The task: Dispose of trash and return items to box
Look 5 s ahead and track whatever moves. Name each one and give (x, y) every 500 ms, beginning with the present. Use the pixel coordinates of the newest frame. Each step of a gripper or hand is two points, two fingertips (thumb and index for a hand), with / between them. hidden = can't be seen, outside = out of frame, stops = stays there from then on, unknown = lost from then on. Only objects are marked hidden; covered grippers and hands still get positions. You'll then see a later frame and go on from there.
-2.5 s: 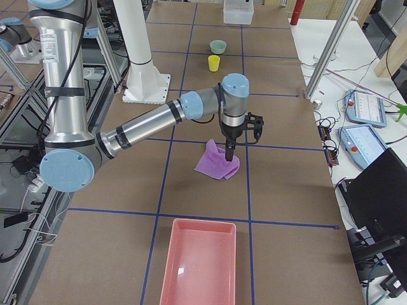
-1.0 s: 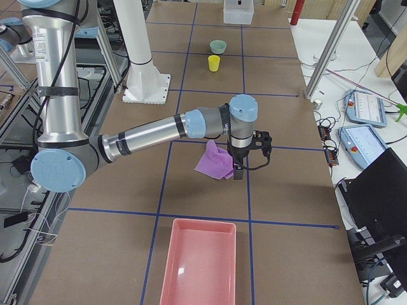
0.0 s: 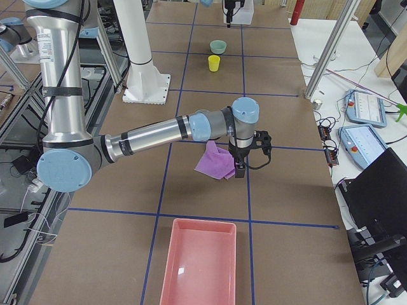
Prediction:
pale green bowl: (218, 47) (218, 47) (218, 47) (218, 48) (222, 37) (228, 26) (235, 15) (242, 4) (239, 4) (236, 6) (234, 8)
robot's left gripper: (230, 21)/(228, 27) (224, 34)/(222, 40) (221, 40)/(219, 45) (219, 43)/(219, 46) (220, 37)/(220, 37) (231, 15)/(231, 15) (241, 0)/(241, 0) outside outside outside outside
robot's right gripper: (235, 158)/(238, 177) (234, 156)/(236, 175) (234, 156)/(237, 175) (234, 156)/(237, 175) (234, 154)/(237, 173) (233, 152)/(236, 171) stops

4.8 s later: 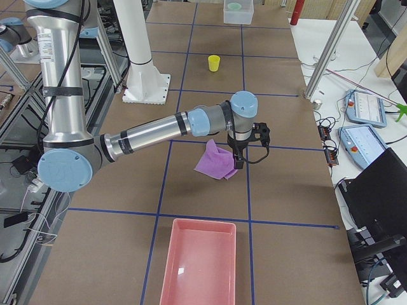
yellow cup: (214, 63) (214, 63) (214, 63) (214, 63) (214, 63) (214, 63) (214, 63) (214, 63) (214, 63) (214, 63) (217, 54)
robot's left gripper: outside outside/(239, 1) (237, 16)/(237, 18) (232, 36)/(229, 38) (232, 43)/(227, 46) (229, 48)/(224, 52) (228, 50)/(223, 54) (225, 51)/(219, 55) (221, 54)/(215, 58) (218, 56)/(214, 59) (216, 58)/(216, 58)

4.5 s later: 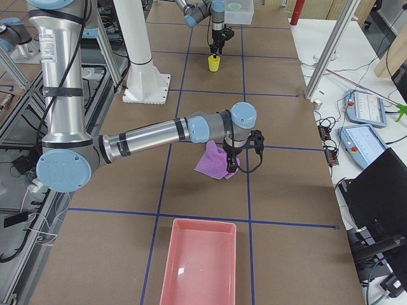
yellow cup: (214, 63) (217, 54) (221, 45) (227, 31) (236, 14) (240, 7) (240, 4) (240, 3) (240, 7) (240, 10) (240, 10)
robot's left gripper: (218, 56)/(214, 59) (216, 58)/(216, 58) (218, 46)/(217, 46) (230, 28)/(230, 28) (239, 8)/(239, 8) outside outside outside (238, 2)/(238, 2) (239, 4)/(239, 5) (242, 1)/(241, 4)
robot's right gripper: (227, 151)/(229, 170) (227, 151)/(229, 170) (227, 149)/(229, 168) (227, 149)/(229, 168) (227, 147)/(229, 166) (227, 146)/(229, 165) (227, 145)/(230, 164) (227, 145)/(229, 163) (227, 144)/(229, 163) stops

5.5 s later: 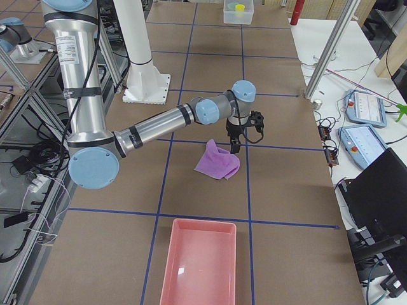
purple cloth: (217, 162) (217, 162) (217, 162) (217, 162) (220, 174) (223, 190) (227, 207) (216, 231) (200, 256) (199, 258) (198, 259)
human hand: outside outside outside outside outside outside (333, 14)/(335, 18) (324, 15)/(326, 18) (312, 16)/(315, 18) outside outside
robot's right gripper: (230, 137)/(233, 153) (230, 146)/(233, 162) (227, 150)/(229, 163) (225, 154)/(226, 164) (226, 154)/(226, 154) (235, 163)/(235, 163) (232, 194)/(232, 194) (207, 225)/(207, 226) (198, 248)/(198, 248) (202, 243)/(204, 257) (221, 221)/(227, 247)

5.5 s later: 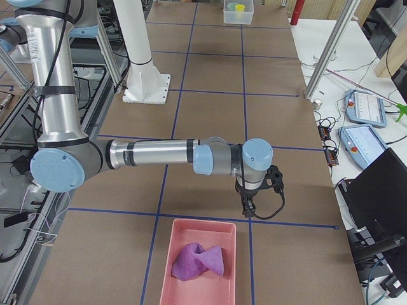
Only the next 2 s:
robot's right gripper: (242, 185)/(248, 206) (248, 166)/(253, 186) stops

